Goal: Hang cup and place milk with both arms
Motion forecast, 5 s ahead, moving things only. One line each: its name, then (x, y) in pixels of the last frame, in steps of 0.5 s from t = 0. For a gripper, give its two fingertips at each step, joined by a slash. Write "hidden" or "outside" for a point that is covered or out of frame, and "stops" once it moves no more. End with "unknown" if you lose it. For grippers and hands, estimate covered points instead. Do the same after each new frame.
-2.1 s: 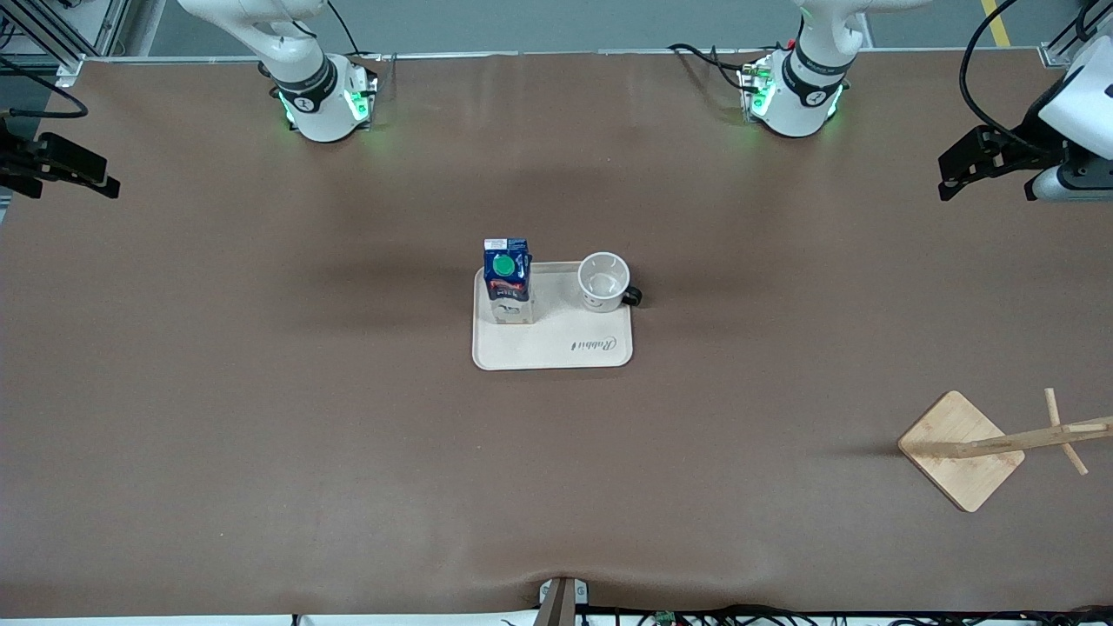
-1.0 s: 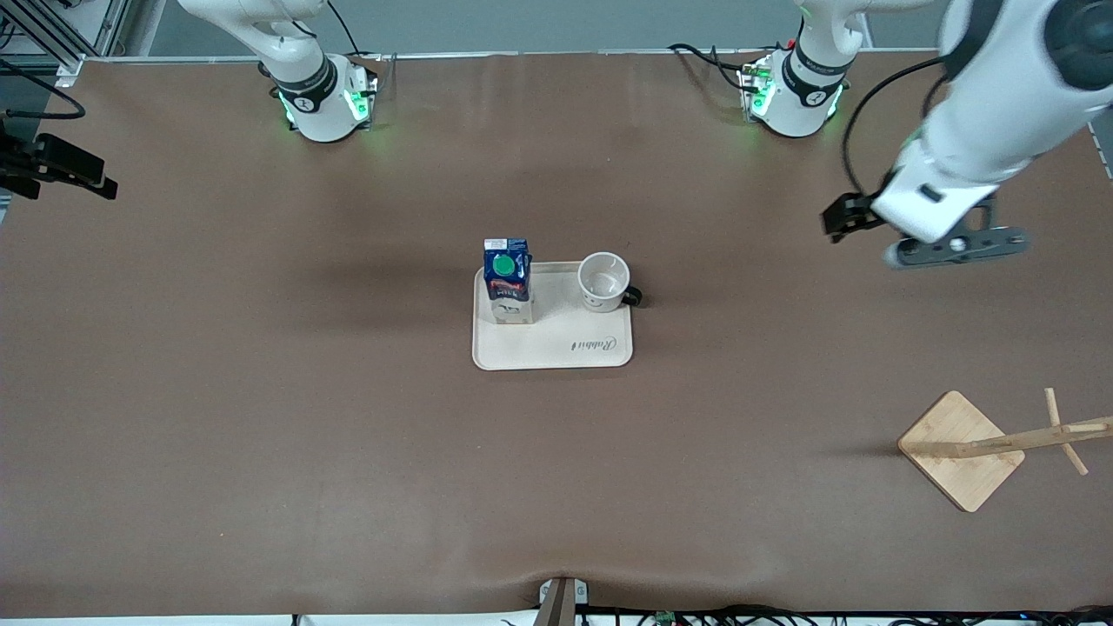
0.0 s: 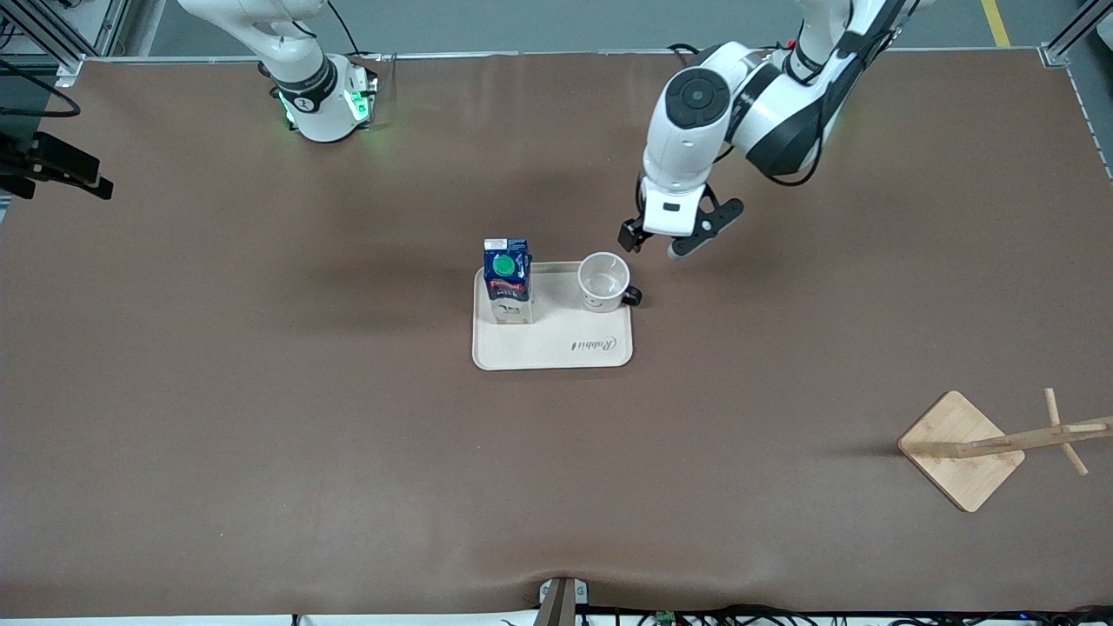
white smiley mug: (605, 282) (605, 282) (605, 282) (621, 308) (687, 329) (802, 355) (906, 368) (985, 368) (1020, 364) (1018, 367) (1023, 378)
robot's left gripper: (635, 247)/(673, 219) (614, 269)/(639, 241) (606, 268)/(617, 254) (623, 285)/(625, 282) (695, 305)/(698, 303) (832, 336)/(836, 334) (934, 351)/(939, 349) (1024, 354)/(1029, 353) (1060, 349)/(1065, 349) (1050, 353)/(1055, 352) (1059, 366)/(1064, 366)
robot's right gripper: (36, 192)/(108, 192) (36, 192)/(109, 193) (40, 195)/(111, 195) (40, 195)/(112, 195) (48, 201)/(118, 202) (53, 205)/(122, 205) (80, 205)/(148, 203) (191, 196)/(254, 193) (328, 216)/(389, 220) (435, 237)/(492, 245) (477, 251)/(529, 259)

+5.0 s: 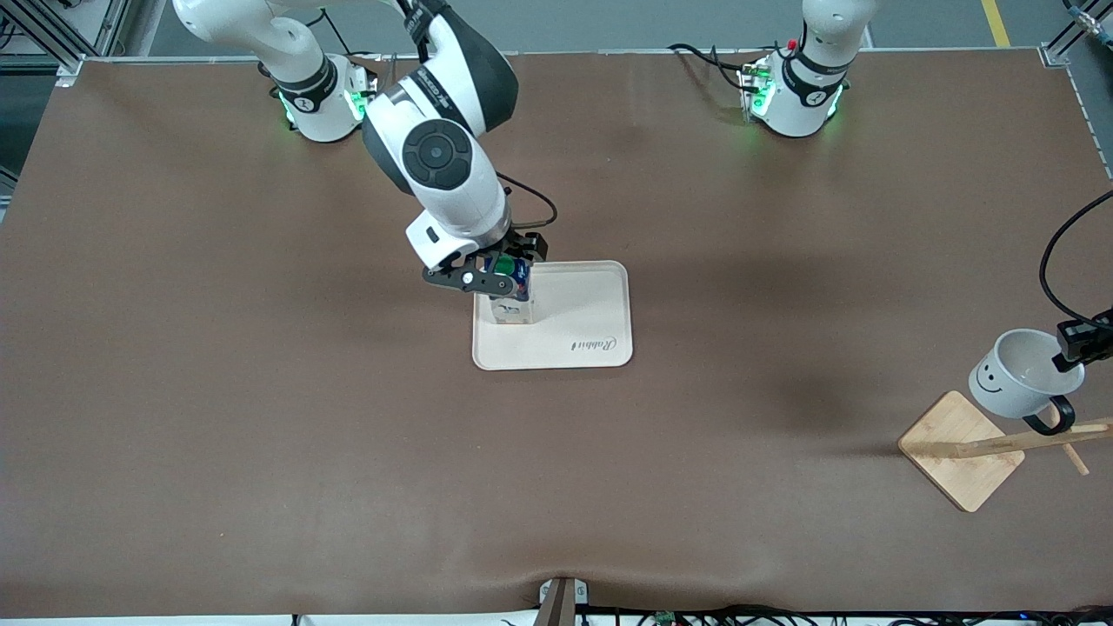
white smiley mug: (1023, 377) (1036, 386) (1040, 391) (1042, 393) (1041, 409) (1040, 428) (1041, 442) (1040, 434) (1040, 423) (1040, 435) (1040, 433)
blue and white milk carton: (508, 280) (508, 280) (508, 280) (508, 280) (437, 276) (351, 271) (245, 279) (217, 283) (234, 280) (241, 279) (243, 274)
robot's left gripper: (1059, 366)/(1064, 366) (1067, 375)/(1072, 374) (1077, 382)/(1082, 382) (1077, 382)/(1081, 382) (1056, 388)/(1080, 387) (1021, 365)/(1084, 361) (1023, 317)/(1095, 311) (1028, 292)/(1103, 287) (990, 268)/(1070, 261) (980, 247)/(1057, 239) (956, 223)/(1029, 217)
robot's right gripper: (476, 251)/(529, 259) (475, 252)/(526, 260) (476, 261)/(526, 268) (486, 265)/(530, 273) (493, 262)/(528, 269) (347, 241)/(386, 253) (189, 276)/(226, 283) (175, 277)/(206, 279) (192, 274)/(222, 276) (184, 274)/(228, 276) (158, 276)/(205, 278)

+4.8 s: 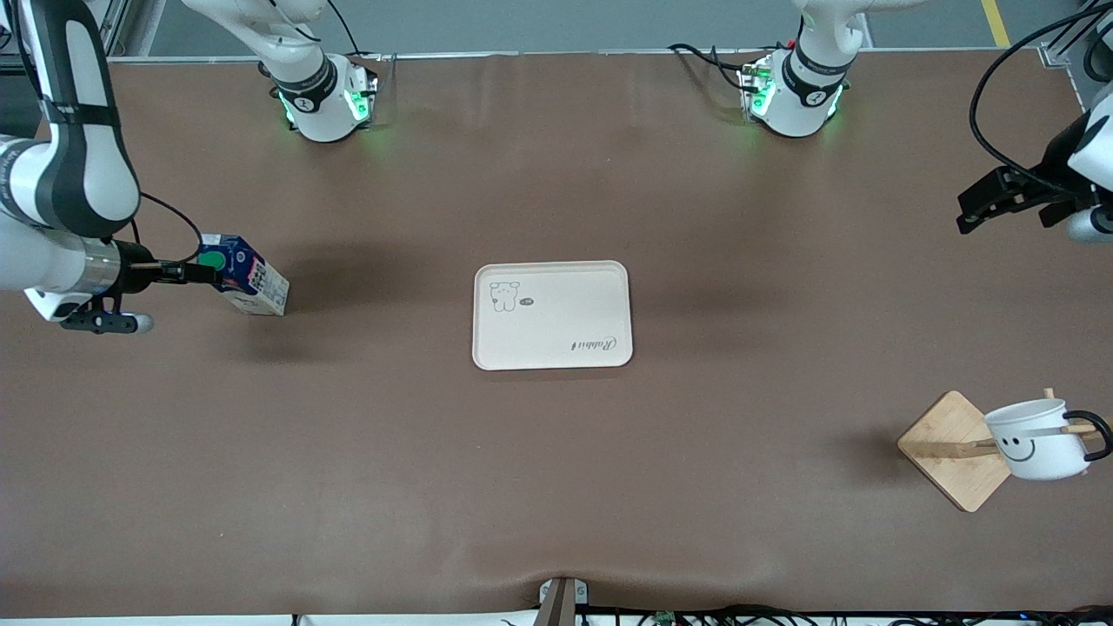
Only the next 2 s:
robot's left gripper: (963, 229)/(1038, 223) (945, 218)/(1019, 213) (945, 211)/(1019, 207) (952, 205)/(1026, 200) (957, 202)/(1031, 197)
robot's right gripper: (173, 275)/(218, 277) (120, 292)/(178, 287) (28, 237)/(103, 224) (0, 178)/(68, 172) (9, 180)/(81, 173)

